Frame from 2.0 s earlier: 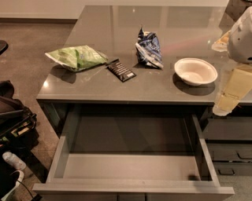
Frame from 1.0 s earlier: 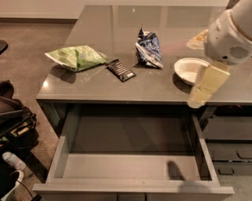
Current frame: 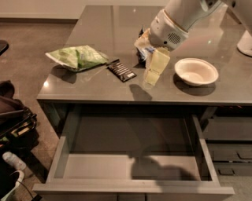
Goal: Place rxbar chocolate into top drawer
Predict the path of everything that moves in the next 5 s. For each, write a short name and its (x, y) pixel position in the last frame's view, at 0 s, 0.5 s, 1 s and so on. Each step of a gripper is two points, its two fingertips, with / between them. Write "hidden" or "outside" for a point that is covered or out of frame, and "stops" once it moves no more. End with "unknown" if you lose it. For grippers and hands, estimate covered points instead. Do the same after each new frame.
robot gripper: (148, 86)/(136, 44) (147, 83)/(135, 42) (146, 80)/(134, 41) (145, 77)/(134, 39) (144, 78)/(135, 39) (136, 76)/(126, 39) (130, 75)/(120, 39) (130, 77)/(121, 41) (129, 80)/(122, 42) (129, 82)/(123, 45) (127, 84)/(122, 47)

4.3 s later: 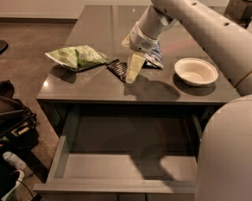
black chocolate RXBAR: (121, 71) (121, 71) (121, 71) (121, 71) (121, 71) (121, 71) (121, 71) (121, 71) (121, 71) (123, 76) (123, 76)
robot gripper: (129, 81)/(123, 44) (128, 83)/(122, 46) (126, 85)/(122, 49) (125, 87)/(121, 52) (124, 89)/(120, 53) (123, 89)/(118, 55) (123, 89)/(117, 56) (122, 88)/(116, 58) (120, 85)/(115, 60) (117, 80)/(113, 66) (117, 79)/(113, 67)

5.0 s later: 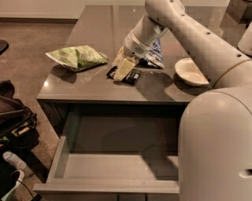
black chocolate RXBAR: (123, 76) (128, 84) (133, 92) (137, 103) (139, 120) (140, 136) (141, 144) (143, 147) (144, 148) (140, 146) (136, 143)
robot gripper: (117, 79)/(113, 67) (121, 85)/(119, 73) (124, 91)/(124, 80) (128, 100)/(128, 90) (130, 114)/(131, 106) (132, 128)/(133, 122) (134, 136)/(135, 130) (137, 139)/(137, 134) (138, 141)/(139, 135) (136, 142)/(144, 129) (135, 144)/(150, 123)

